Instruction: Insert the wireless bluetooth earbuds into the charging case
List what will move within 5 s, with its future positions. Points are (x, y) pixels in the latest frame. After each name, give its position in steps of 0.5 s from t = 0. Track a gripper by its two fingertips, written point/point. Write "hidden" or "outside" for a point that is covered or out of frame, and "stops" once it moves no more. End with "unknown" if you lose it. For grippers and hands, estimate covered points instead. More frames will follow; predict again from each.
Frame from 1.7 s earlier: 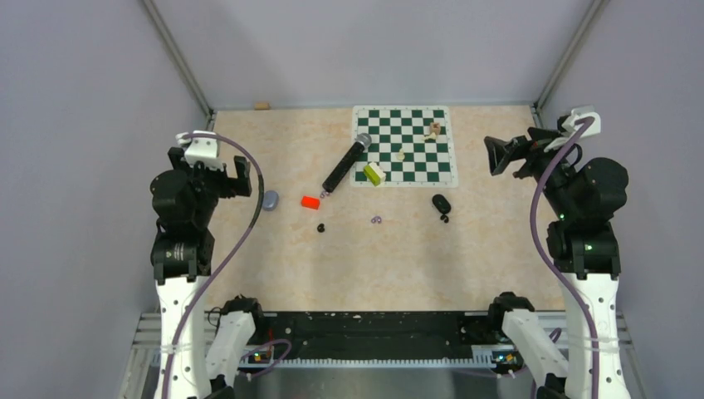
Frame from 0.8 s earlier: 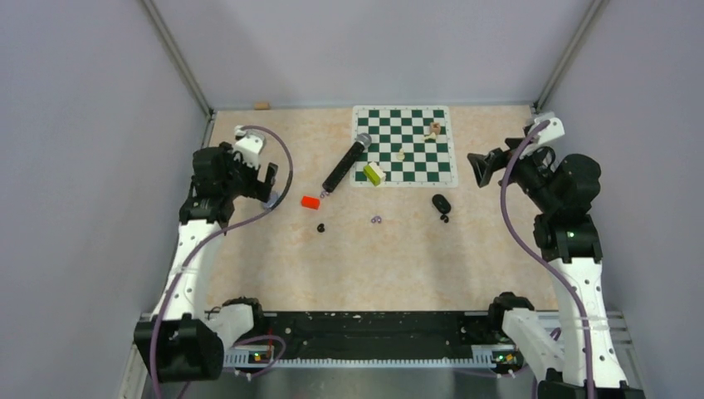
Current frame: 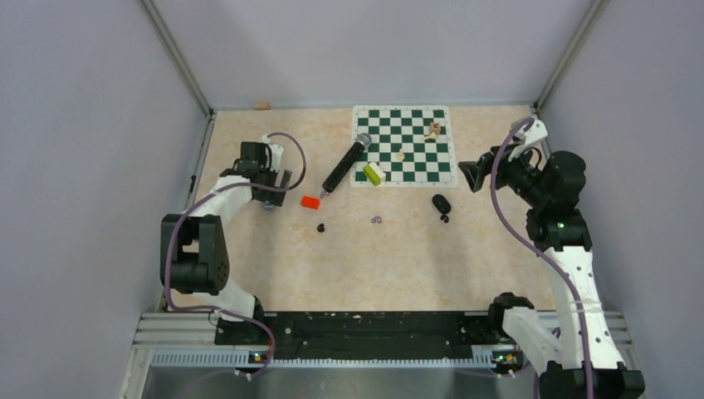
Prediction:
lavender charging case: (269, 201) (269, 199) (269, 198) (269, 196) hidden (351, 164) (355, 167) (359, 170) (361, 169) (362, 169) hidden
robot's left gripper: (249, 192)/(277, 201) (255, 199)/(279, 203) (261, 202)/(276, 203) (264, 198)/(279, 198) (287, 141)/(303, 144) (335, 141)/(349, 139) (352, 169)/(364, 164) (354, 173)/(365, 166) stops
robot's right gripper: (460, 162)/(490, 148) (460, 162)/(490, 148) (460, 162)/(489, 148) (450, 166)/(476, 150) (424, 157)/(444, 137) (385, 166)/(402, 143) (369, 170)/(386, 158) (360, 184)/(377, 171) (349, 188)/(366, 174) (353, 182)/(368, 173) (354, 176)/(364, 170)

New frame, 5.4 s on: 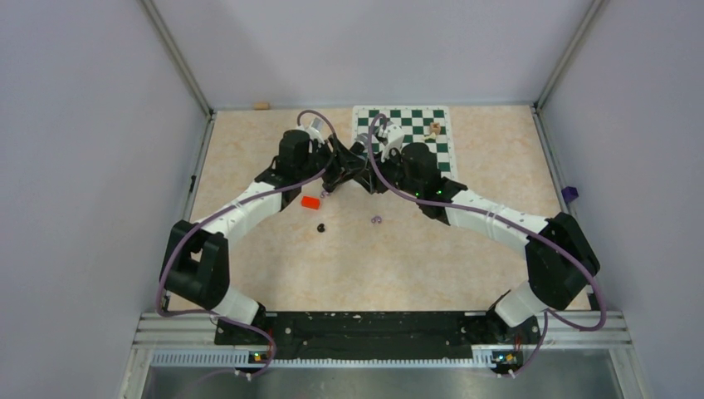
lavender charging case: hidden hidden hidden hidden (393, 160) (388, 185) (385, 188) (384, 189) (384, 191) (385, 195) (383, 209)
robot's left gripper: (360, 173)/(369, 165) (361, 173)/(370, 164) (357, 175)/(373, 161) (340, 140)/(353, 142) (358, 149)/(358, 175) (370, 178)/(369, 202) (376, 187)/(373, 207) (381, 194)/(379, 206) (383, 193)/(381, 205) (384, 193)/(384, 200) (380, 209)/(379, 216)
robot's right gripper: (355, 176)/(364, 171) (357, 176)/(364, 171) (359, 173)/(367, 168) (374, 158)/(381, 152) (396, 176)/(400, 166) (389, 198)/(391, 189) (387, 200)/(388, 191) (386, 202)/(387, 193) (386, 201)/(387, 192) (386, 201)/(388, 192) (389, 201)/(394, 180)

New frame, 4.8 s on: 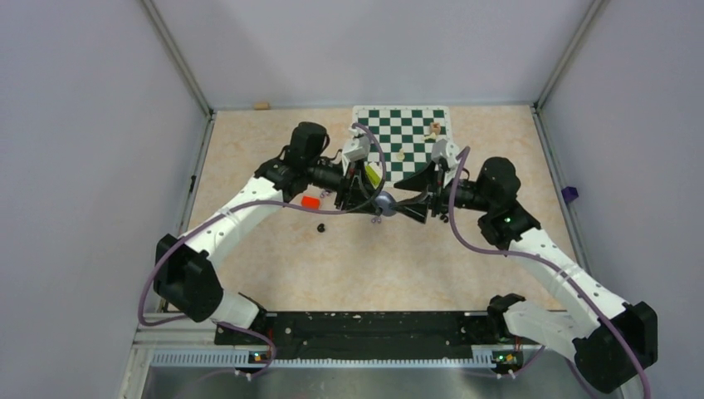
lavender charging case: (384, 204) (381, 218) (381, 214) (382, 211) (382, 209) (383, 208) (354, 191) (326, 184) (319, 191) stops
robot's left gripper: (382, 204)/(382, 211) (378, 218)/(377, 225) (379, 212)/(379, 219) (379, 212)/(380, 219) (378, 212)/(379, 219) (378, 211)/(378, 218) (355, 180)/(356, 189) (319, 192)/(322, 200) (313, 195)/(316, 203) stops
robot's right gripper: (390, 204)/(394, 185) (386, 210)/(393, 183) (387, 215)/(394, 187) (385, 212)/(394, 184) (387, 207)/(399, 179) (396, 189)/(415, 160) (394, 156)/(418, 136) (383, 179)/(397, 168) (379, 198)/(389, 192) (378, 205)/(383, 202) (375, 208)/(380, 205)

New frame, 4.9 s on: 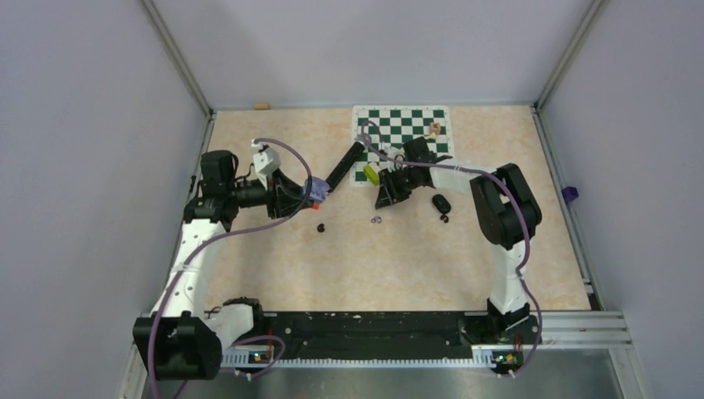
robot's right gripper: (375, 208)/(380, 206) (374, 208)/(378, 206) (376, 213)/(379, 210) (377, 217)/(380, 214) (377, 219)/(380, 216) (378, 224)/(380, 222) stops

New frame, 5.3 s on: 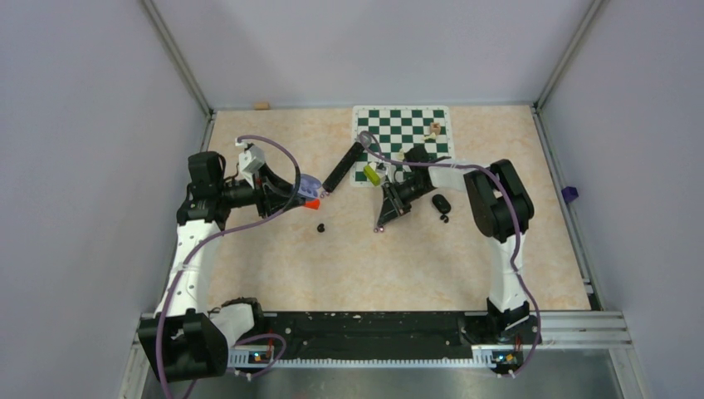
lavender charging case: (309, 187) (309, 187) (317, 184) (336, 183) (363, 184) (370, 185) stops
purple earbud: (378, 229) (378, 234) (384, 201) (391, 173) (397, 172) (394, 182) (388, 184) (382, 188) (379, 188) stops
robot's left gripper: (303, 192)/(304, 199) (303, 192)/(304, 200) (307, 193)/(308, 201) (330, 186)/(331, 193) (360, 189)/(360, 194) (367, 190)/(367, 195) stops
robot's right gripper: (378, 225)/(379, 224) (379, 228)/(379, 228) (383, 199)/(383, 199) (393, 162)/(393, 162) (403, 162)/(403, 161) (399, 172)/(399, 172) (390, 179)/(390, 179) (385, 182)/(385, 182) (382, 183)/(382, 182) stops

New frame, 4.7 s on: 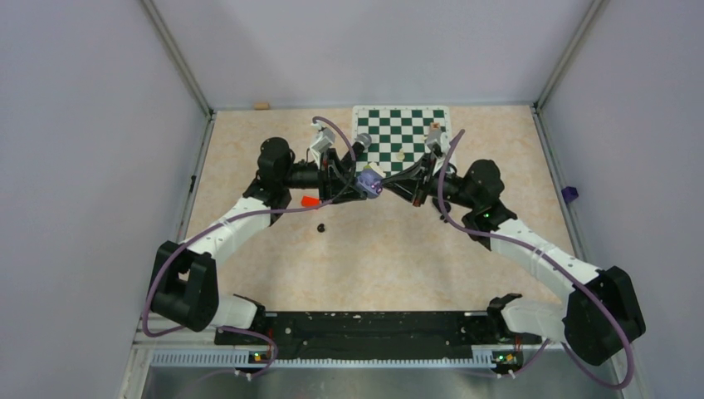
lavender charging case: (370, 184) (369, 184) (368, 183) (351, 182) (307, 185) (268, 188) (261, 192) (258, 193) stops
purple earbud: (376, 187) (375, 187) (374, 187) (356, 185) (313, 189) (273, 192) (267, 197) (263, 198) stops
robot's left gripper: (367, 189)/(367, 195) (367, 189)/(367, 195) (367, 188)/(367, 195) (348, 178)/(349, 185) (294, 171)/(298, 179) (263, 194)/(268, 199) (257, 198)/(263, 204) (255, 199)/(261, 205) stops
robot's right gripper: (380, 181)/(381, 181) (378, 184)/(378, 183) (379, 191)/(381, 183) (402, 149)/(410, 139) (359, 167)/(369, 158) (330, 172)/(338, 152) (330, 174)/(336, 152) (325, 176)/(331, 154) (316, 181)/(322, 159) (321, 194)/(323, 171) (323, 205)/(325, 183)

